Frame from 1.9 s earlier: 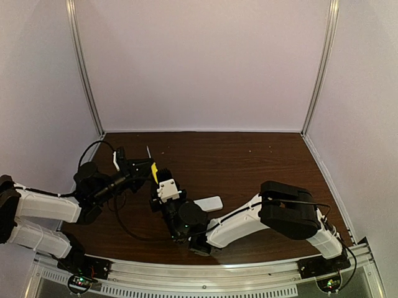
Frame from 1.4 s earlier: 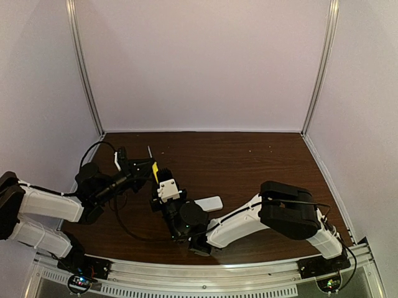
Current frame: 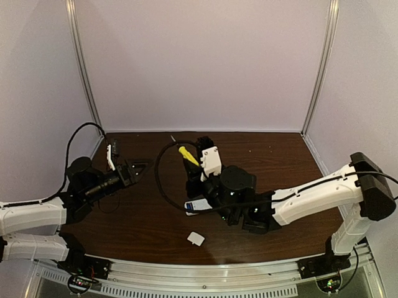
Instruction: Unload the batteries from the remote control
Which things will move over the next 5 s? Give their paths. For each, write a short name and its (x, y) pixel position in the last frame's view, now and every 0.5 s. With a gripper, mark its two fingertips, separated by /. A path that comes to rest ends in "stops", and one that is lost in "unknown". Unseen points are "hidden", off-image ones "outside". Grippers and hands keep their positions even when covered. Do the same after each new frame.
yellow-handled screwdriver: (185, 153) (211, 166) (219, 193) (216, 204) (215, 207) (215, 209) (212, 210) (210, 208) (210, 206) stops
left gripper: (150, 164)/(151, 161) (174, 195)/(161, 176) (194, 212)/(190, 188) (211, 210)/(207, 196) (216, 212)/(213, 202) (214, 216)/(212, 208) (212, 218)/(211, 210) (211, 217)/(210, 208) (210, 214)/(209, 205) (210, 212)/(208, 202) (210, 211)/(208, 201)
right gripper: (184, 158)/(193, 156) (216, 173)/(224, 168) (221, 198)/(225, 194) (219, 208)/(222, 204) (218, 211)/(220, 208) (215, 213)/(216, 209) (212, 212)/(213, 208) (210, 211)/(212, 207) (209, 209)/(211, 204) stops

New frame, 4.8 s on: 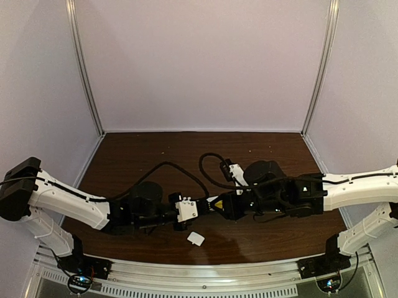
yellow-handled screwdriver: (211, 204) (212, 204) (218, 206) (228, 203) (233, 202) (235, 202) (233, 205) (236, 207) stops
left gripper: (210, 211)/(208, 201) (210, 211)/(208, 201) (208, 218)/(202, 196) (200, 214)/(190, 193) (192, 211)/(180, 190) (187, 213)/(174, 190) (187, 219)/(178, 196) (190, 220)/(183, 196) (191, 219)/(184, 198) (193, 216)/(186, 199) (192, 217)/(187, 202)
right gripper: (210, 206)/(211, 202) (210, 207)/(212, 202) (218, 207)/(219, 203) (228, 205)/(229, 200) (233, 204)/(234, 199) (235, 204)/(236, 199) (234, 207)/(235, 202) (236, 209)/(236, 204) stops

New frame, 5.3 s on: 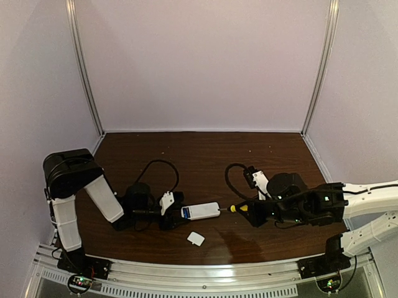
yellow-handled screwdriver: (236, 209) (243, 204) (249, 201) (246, 196) (243, 193) (236, 196) (224, 208) (218, 211) (217, 210) (215, 210) (212, 211)
white remote control: (200, 211) (209, 218) (216, 222) (216, 222) (216, 222) (215, 222) (214, 222) (215, 221) stops
left gripper: (190, 220)/(185, 206) (198, 228)/(194, 211) (203, 233)/(200, 215) (204, 233)/(201, 215) (204, 233)/(201, 215) (203, 233)/(200, 215) (202, 232)/(200, 214) stops
right gripper: (236, 210)/(237, 206) (243, 206)/(244, 201) (249, 203)/(249, 198) (246, 199)/(246, 194) (243, 195)/(243, 190) (236, 198)/(235, 192) (224, 209)/(223, 204) (219, 212)/(217, 208) (218, 212)/(217, 207) (216, 212)/(215, 207) (214, 212)/(212, 207)

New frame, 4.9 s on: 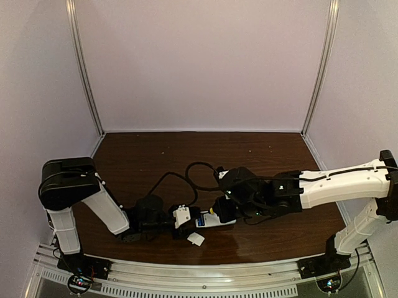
white remote control: (216, 219) (214, 219) (214, 219) (213, 219) (213, 219) (213, 220) (213, 221) (214, 221) (215, 222) (216, 228) (215, 230)
left gripper: (203, 229)/(201, 212) (203, 230)/(200, 212) (202, 230)/(200, 213) (202, 230)/(200, 213) (202, 230)/(200, 213) (202, 231)/(200, 213) (202, 232)/(199, 214) (202, 232)/(199, 214) (203, 233)/(200, 216) (203, 237)/(201, 220) (202, 239)/(201, 222)
right gripper: (215, 212)/(213, 207) (211, 213)/(209, 207) (206, 213)/(204, 208) (201, 214)/(199, 209) (200, 213)/(198, 208) (206, 212)/(204, 207) (212, 215)/(209, 210) (214, 217)/(210, 213) (214, 211)/(209, 207) (216, 216)/(211, 212) (216, 218)/(211, 214)

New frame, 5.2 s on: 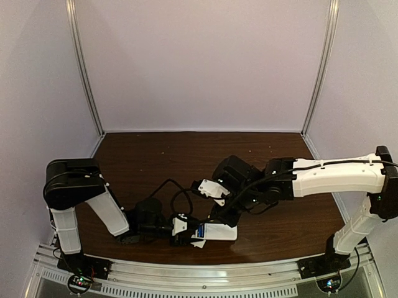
yellow-handled screwdriver: (213, 217) (211, 219) (209, 219) (207, 220) (205, 221) (205, 219) (204, 216) (203, 215) (203, 214) (202, 212) (201, 210)
right gripper: (216, 219)/(210, 215) (214, 220)/(209, 217) (212, 221)/(207, 217) (210, 222)/(204, 219) (209, 222)/(203, 219) (208, 219)/(201, 218) (207, 216)/(200, 214) (206, 213)/(199, 212) (206, 213)/(199, 212) (205, 211)/(198, 209) (204, 208)/(197, 207)

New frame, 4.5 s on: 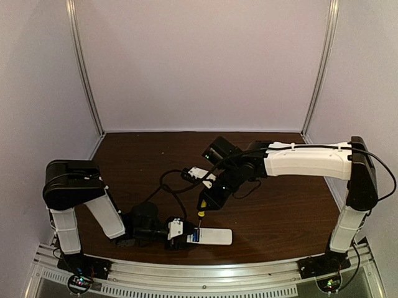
yellow-handled screwdriver: (201, 212) (201, 210) (200, 208) (197, 206) (195, 201) stops
white remote control: (210, 236) (208, 234) (207, 232) (205, 229) (202, 224) (201, 220) stops
white battery cover: hidden (193, 236) (193, 236) (191, 234) (189, 231) stops
left gripper: (197, 244)/(197, 227) (196, 243)/(195, 226) (195, 242)/(194, 225) (194, 239)/(192, 222) (192, 234)/(188, 217) (191, 231)/(187, 215) stops
right gripper: (205, 210)/(198, 209) (204, 208)/(197, 207) (204, 206)/(197, 205) (201, 204)/(194, 203) (200, 200)/(193, 198) stops

